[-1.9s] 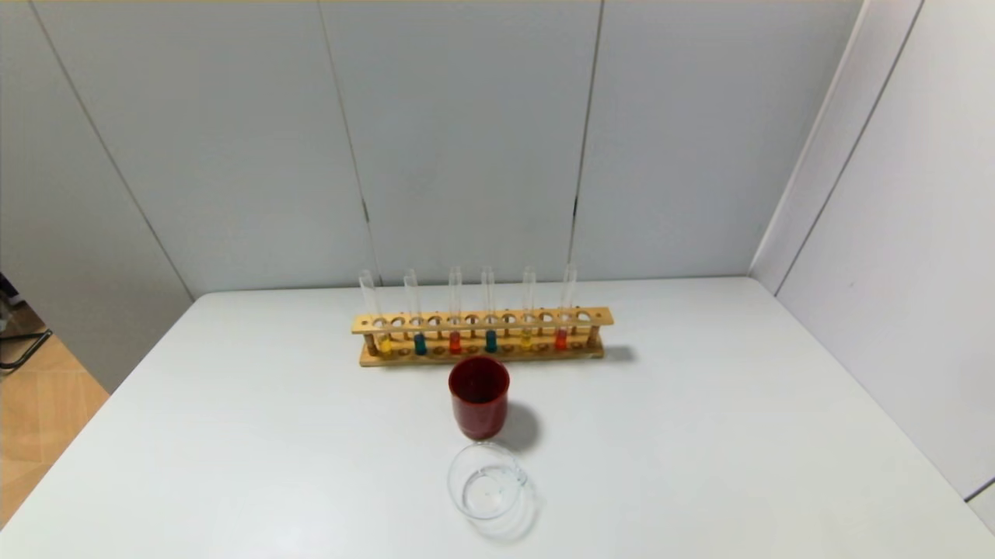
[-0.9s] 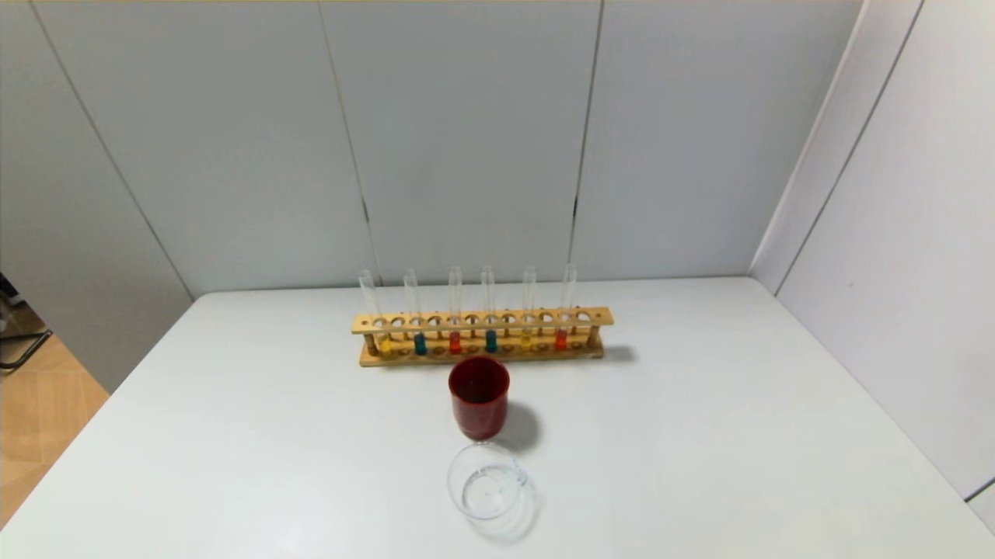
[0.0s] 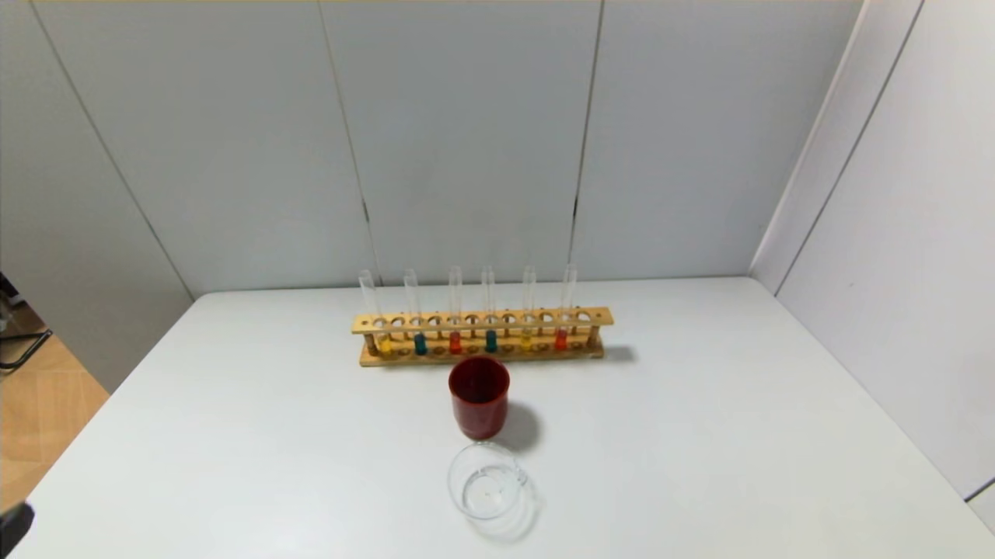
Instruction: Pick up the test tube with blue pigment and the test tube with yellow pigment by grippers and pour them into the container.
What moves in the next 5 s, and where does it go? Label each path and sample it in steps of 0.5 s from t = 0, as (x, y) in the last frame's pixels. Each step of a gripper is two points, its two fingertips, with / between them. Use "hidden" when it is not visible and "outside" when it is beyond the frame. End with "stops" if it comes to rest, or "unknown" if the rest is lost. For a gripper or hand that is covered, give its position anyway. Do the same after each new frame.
test tube with yellow pigment: (376, 312) (376, 312) (376, 312) (376, 312) (376, 312) (376, 312) (376, 312) (376, 312) (375, 311) (372, 297) (355, 259)
robot's left gripper: outside/(21, 521) (91, 279)/(183, 290) (221, 256)/(291, 262) (289, 284)/(349, 298) (310, 290)/(367, 305) (328, 299)/(381, 314) (342, 291)/(394, 305) (351, 295)/(402, 309) (363, 295)/(390, 302) (376, 295)/(384, 297) (363, 248)/(372, 250)

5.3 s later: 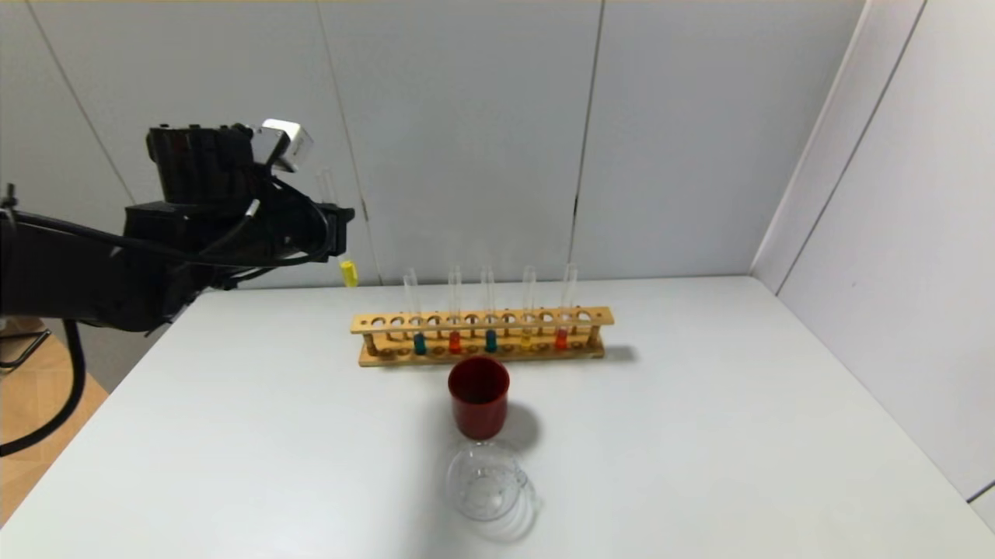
test tube with yellow pigment: (337, 228) (283, 278) (285, 356) (290, 437) hidden hidden (389, 384) (397, 391) (401, 402) (400, 410) (399, 415)
robot's left gripper: (343, 215)/(353, 217) (295, 251)/(307, 254) (260, 347)/(272, 356) (311, 398)/(321, 411) (358, 390)/(366, 403) (409, 372)/(414, 385) (416, 385)/(419, 398) (418, 381)/(418, 395) (429, 395)/(429, 408) (426, 407)/(425, 420) (430, 414)/(428, 427)

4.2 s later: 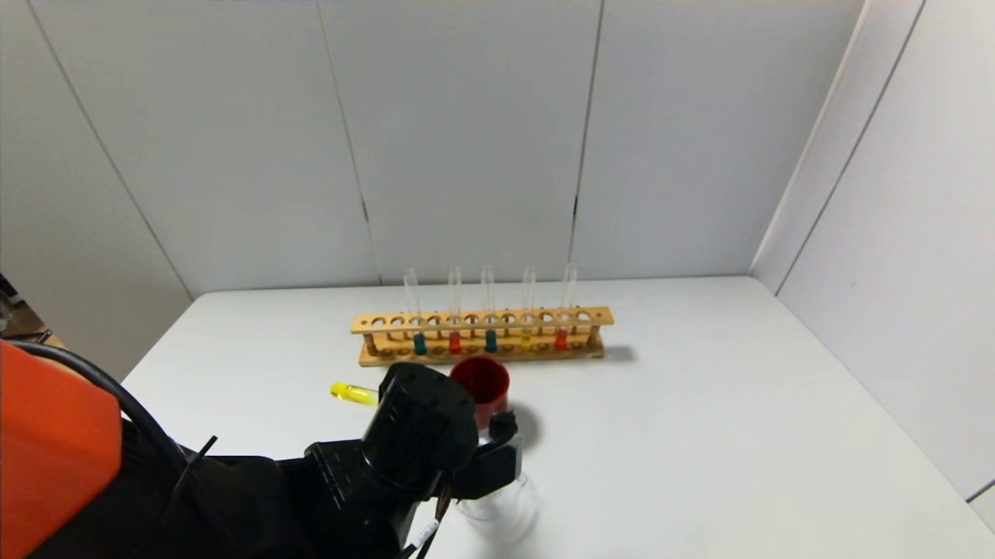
robot's left gripper: (428, 399)/(428, 412) (426, 411)/(424, 424) (429, 416)/(427, 429) (429, 421)/(426, 433) (429, 426)/(425, 438) (431, 424)/(428, 436) (438, 413)/(434, 424) (435, 410)/(430, 422) stops

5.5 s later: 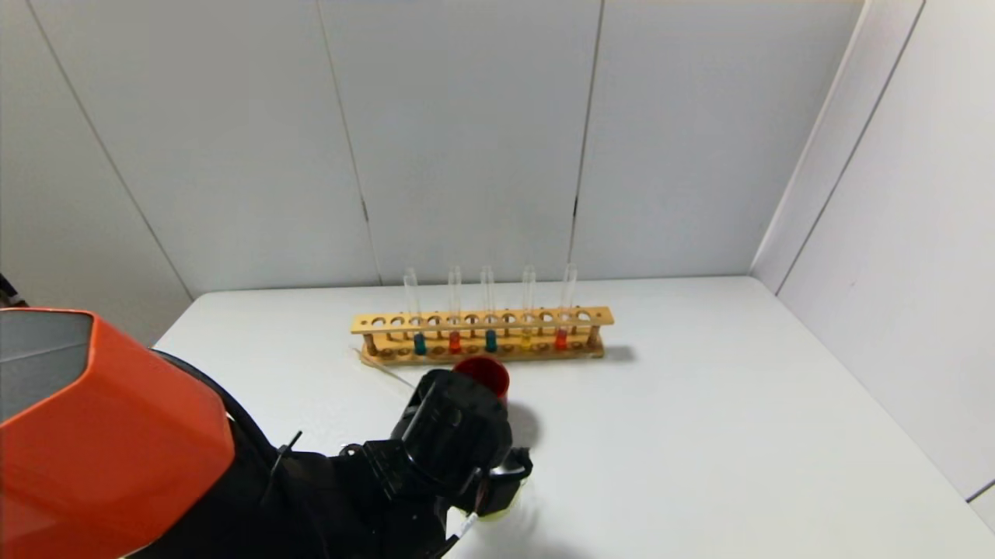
test tube with yellow pigment: (410, 387) (416, 353) hidden hidden hidden hidden hidden hidden (491, 373) stops
robot's left gripper: (435, 392)/(430, 403) (440, 343)/(443, 355) (453, 306)/(466, 313) (478, 291)/(491, 295) (502, 311)/(514, 316) (505, 338)/(517, 343) (487, 343)/(527, 361) (465, 299)/(538, 330) (347, 275)/(434, 297) (321, 324)/(400, 325) (351, 318)/(422, 318)

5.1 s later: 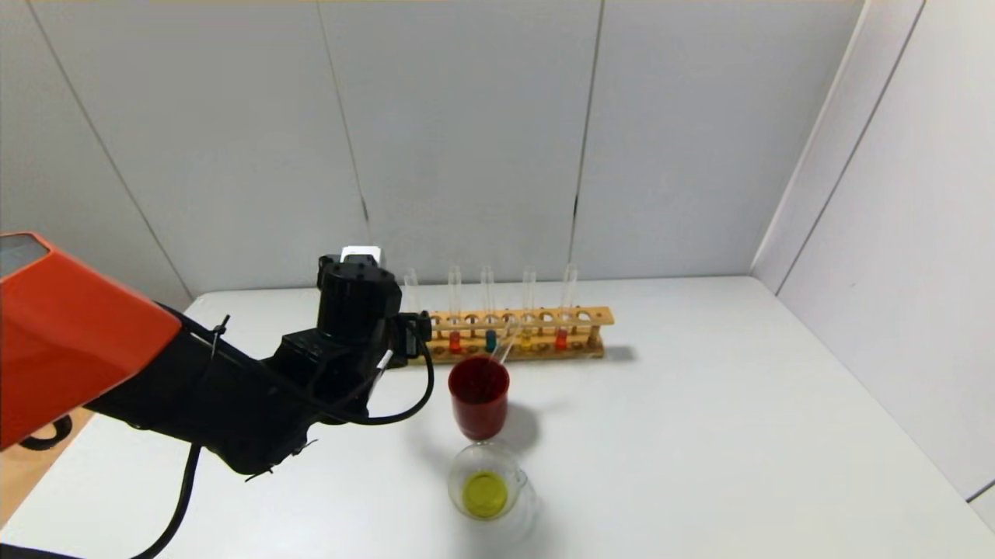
test tube with blue pigment: (415, 312) (415, 312) (415, 312) (415, 312) (414, 306) (404, 257) hidden hidden hidden hidden hidden
robot's left gripper: (354, 316)/(424, 315) (372, 300)/(435, 298) (380, 300)/(439, 298) (394, 302)/(427, 302) (409, 301)/(418, 301) (407, 257)/(416, 257) (389, 192)/(400, 193) (355, 237)/(367, 240) (380, 299)/(390, 309) (409, 344)/(415, 356) (421, 392)/(425, 405)

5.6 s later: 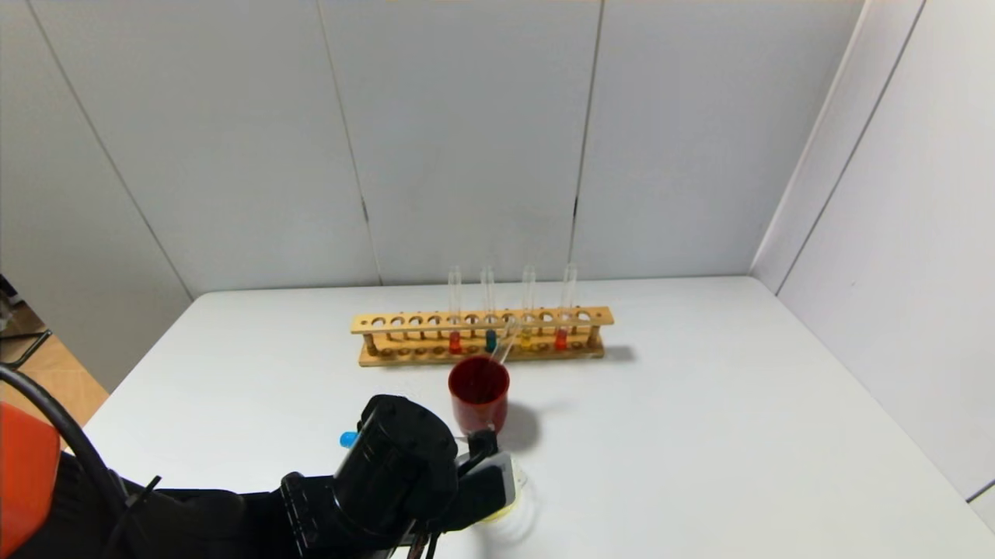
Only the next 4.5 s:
test tube with blue pigment: (410, 443) (411, 454) (413, 451) (401, 447) (399, 447) (397, 443) (400, 435) (404, 422) (405, 419) (407, 411)
robot's left gripper: (423, 438)/(425, 451) (428, 450)/(428, 463) (433, 447)/(432, 459) (417, 441)/(415, 453) (418, 444)/(416, 456) (417, 439)/(413, 451) (419, 436)/(416, 447) (423, 423)/(419, 434) stops

